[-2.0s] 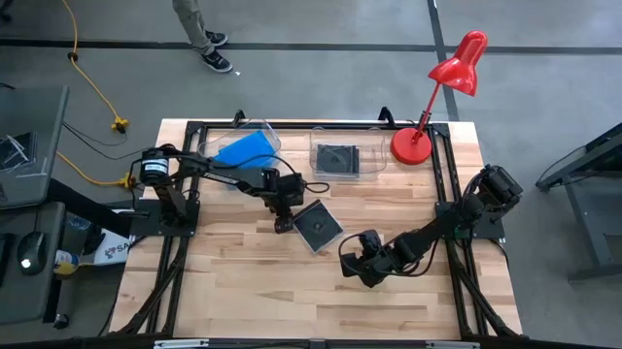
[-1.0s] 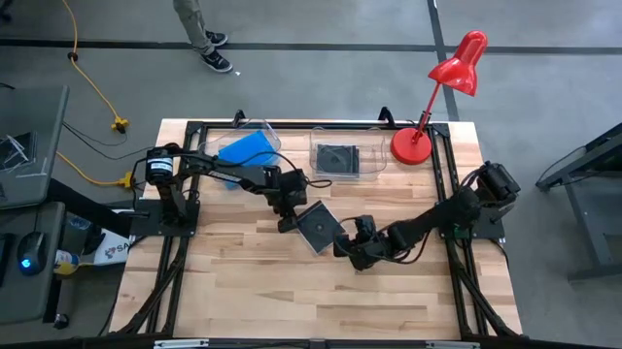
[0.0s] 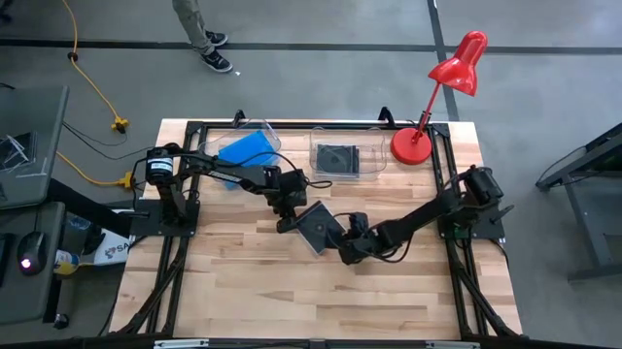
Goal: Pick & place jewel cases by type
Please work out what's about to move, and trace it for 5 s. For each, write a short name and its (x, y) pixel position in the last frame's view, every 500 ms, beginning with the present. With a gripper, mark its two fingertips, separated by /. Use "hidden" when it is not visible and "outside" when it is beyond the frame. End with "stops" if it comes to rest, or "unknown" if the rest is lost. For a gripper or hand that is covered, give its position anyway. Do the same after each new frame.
robot's left gripper: (294, 221)/(295, 231) (295, 223)/(295, 233) (295, 226)/(295, 236) (295, 228)/(296, 237) (300, 231)/(300, 241) (304, 238)/(304, 248) (304, 238)/(304, 247) (304, 236)/(305, 246) (305, 236)/(305, 246) (300, 209)/(300, 220) (289, 170)/(291, 183)
robot's right gripper: (329, 234)/(340, 235) (325, 228)/(336, 230) (325, 220)/(336, 221) (323, 220)/(334, 220) (315, 218)/(325, 218) (315, 224)/(326, 222) (320, 228)/(326, 227) (321, 229)/(327, 228) (323, 229)/(326, 229) (325, 229)/(325, 229) (323, 223)/(323, 223)

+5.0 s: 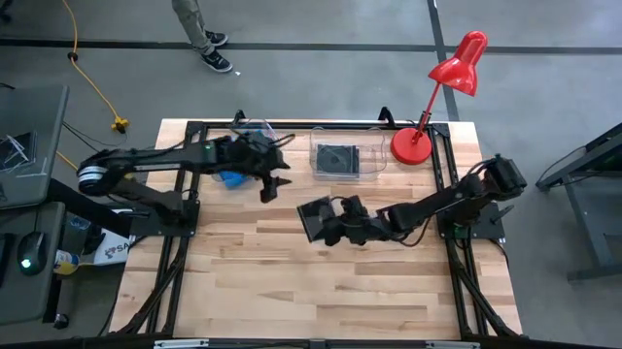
black CD jewel case: (318, 219) (326, 184) (332, 166) (337, 140) (340, 122) (340, 112) (339, 112) (350, 147) (366, 164) (360, 155) (335, 133)
robot's left gripper: (289, 170)/(291, 183) (274, 154)/(276, 168) (273, 154)/(275, 168) (269, 152)/(271, 166) (262, 147)/(264, 163) (251, 147)/(253, 163) (246, 145)/(248, 161) stops
robot's right gripper: (323, 223)/(323, 223) (331, 190)/(331, 190) (337, 173)/(337, 173) (343, 145)/(343, 145) (342, 128)/(342, 128) (344, 117)/(344, 117) (338, 113)/(338, 113) (361, 155)/(361, 155) (404, 201)/(404, 201) (338, 142)/(338, 142) (340, 130)/(340, 130)

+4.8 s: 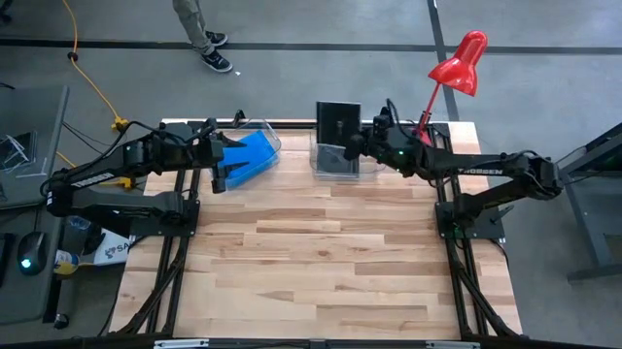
black CD jewel case: (338, 125) (329, 144) (333, 150) (334, 154) (332, 156) (330, 157) (330, 159) stops
robot's right gripper: (340, 128)/(340, 128) (331, 145)/(331, 145) (334, 151)/(334, 151) (337, 154)/(337, 154) (338, 155)/(338, 155) (334, 161)/(334, 161) (332, 161)/(336, 163) (330, 160)/(339, 162) (327, 159)/(336, 161) (327, 156)/(336, 156) (337, 153)/(348, 151)

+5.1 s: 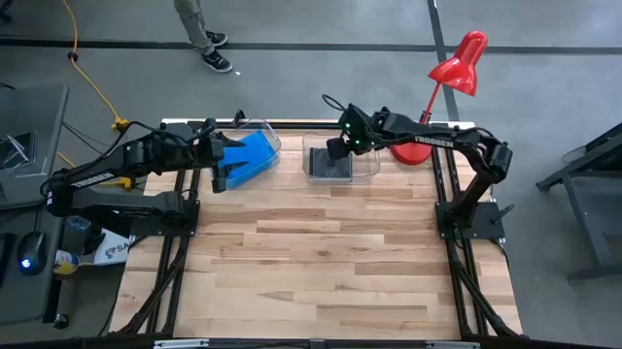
robot's left gripper: (244, 145)/(247, 161) (244, 146)/(246, 161) (230, 139)/(234, 155) (213, 136)/(218, 153) (203, 136)/(208, 152) (201, 139)/(206, 154) (196, 148)/(197, 149) (199, 154)/(199, 154) (217, 164)/(217, 164) (231, 178)/(231, 178) (239, 186)/(239, 186)
robot's right gripper: (337, 152)/(348, 149) (323, 140)/(334, 136) (313, 129)/(321, 120) (344, 120)/(349, 109) (386, 128)/(386, 127) (419, 133)/(419, 133) (439, 144)/(439, 144) (437, 153)/(437, 153) (422, 164)/(422, 164) (416, 173)/(416, 173) (411, 176)/(411, 176)

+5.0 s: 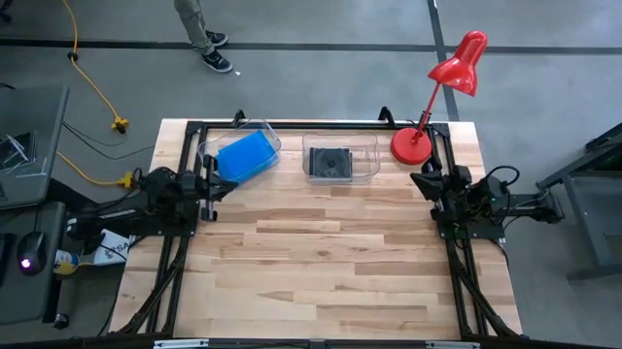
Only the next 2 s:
robot's left gripper: (239, 186)/(239, 186) (239, 187)/(239, 187) (245, 194)/(245, 194) (250, 201)/(250, 201) (250, 200)/(250, 200)
robot's right gripper: (411, 176)/(411, 176) (410, 175)/(410, 175) (404, 176)/(404, 176) (398, 184)/(398, 184) (396, 189)/(396, 189)

